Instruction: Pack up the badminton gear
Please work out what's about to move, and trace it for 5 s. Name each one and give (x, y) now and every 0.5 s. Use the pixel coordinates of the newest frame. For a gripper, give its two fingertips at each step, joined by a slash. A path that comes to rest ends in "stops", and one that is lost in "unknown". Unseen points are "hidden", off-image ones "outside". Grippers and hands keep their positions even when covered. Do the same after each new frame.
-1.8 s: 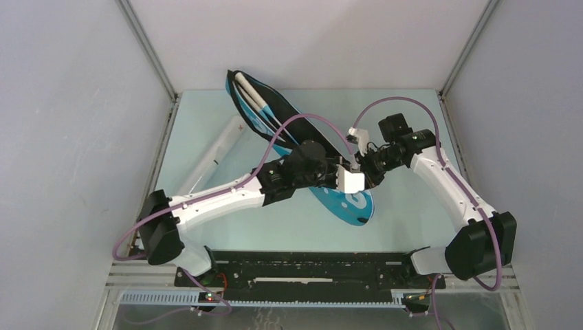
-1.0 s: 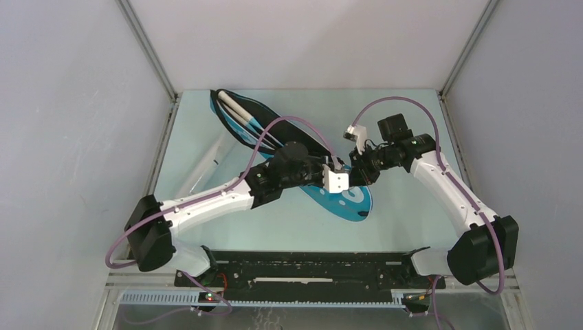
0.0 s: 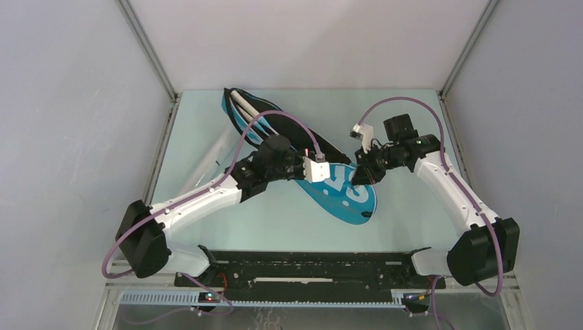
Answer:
robot's left gripper: (312, 158)/(313, 164) (331, 165)/(331, 174) (337, 168)/(336, 176) (336, 166)/(336, 177) (321, 145)/(324, 165) (336, 148)/(337, 166) (341, 163)/(341, 170) (339, 164)/(339, 165) (339, 165)/(339, 165) (347, 171)/(347, 171) (350, 175)/(352, 180)

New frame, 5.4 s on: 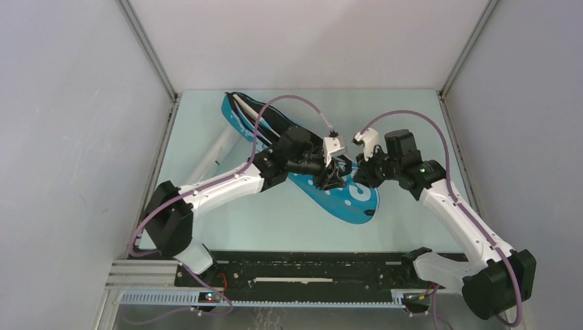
robot's left gripper: (345, 176)/(347, 186) (340, 175)/(342, 189) (338, 173)/(341, 184) (340, 163)/(344, 170) (339, 157)/(343, 164) (342, 151)/(345, 156) (344, 160)/(346, 164) (337, 163)/(339, 170) (334, 164)/(334, 165) (325, 146)/(325, 146) (319, 138)/(320, 147)

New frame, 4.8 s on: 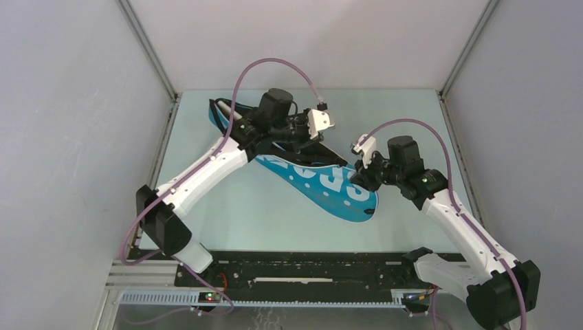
blue and black racket bag: (293, 160) (291, 160) (291, 160) (291, 160) (291, 160) (289, 161) (285, 162) (280, 163) stops
robot's left gripper: (323, 139)/(323, 139) (296, 145)/(297, 163) (271, 154)/(270, 168) (270, 151)/(269, 160) (266, 152)/(265, 156) (263, 149)/(263, 149) (261, 142)/(261, 142) (275, 103)/(275, 103) (285, 109)/(283, 114) (284, 103)/(275, 124) (271, 104)/(274, 131)

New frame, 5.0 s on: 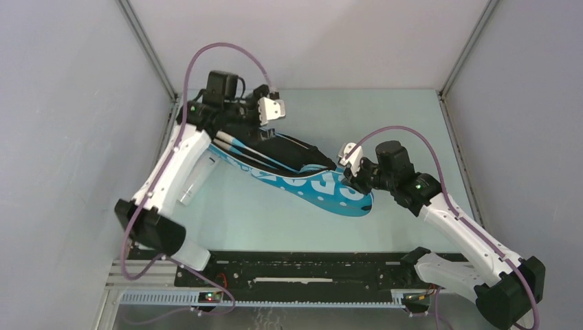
robot's left gripper: (273, 108)/(276, 135) (309, 153)/(315, 162) (320, 165)/(324, 170) (324, 168)/(329, 173) (328, 172)/(331, 175) (329, 171)/(332, 174) (329, 171)/(330, 172) (330, 166)/(330, 166) (330, 168)/(331, 169) stops

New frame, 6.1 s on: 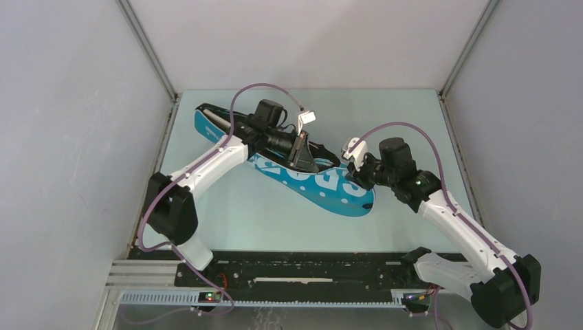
robot's left gripper: (319, 171)/(319, 171) (328, 162)/(331, 167) (331, 166)/(334, 169) (333, 165)/(336, 169) (334, 166)/(335, 168) (335, 163)/(335, 163) (335, 162)/(335, 162) (337, 162)/(337, 162) (339, 159)/(340, 160) (340, 159)/(341, 161) (336, 164)/(337, 166)

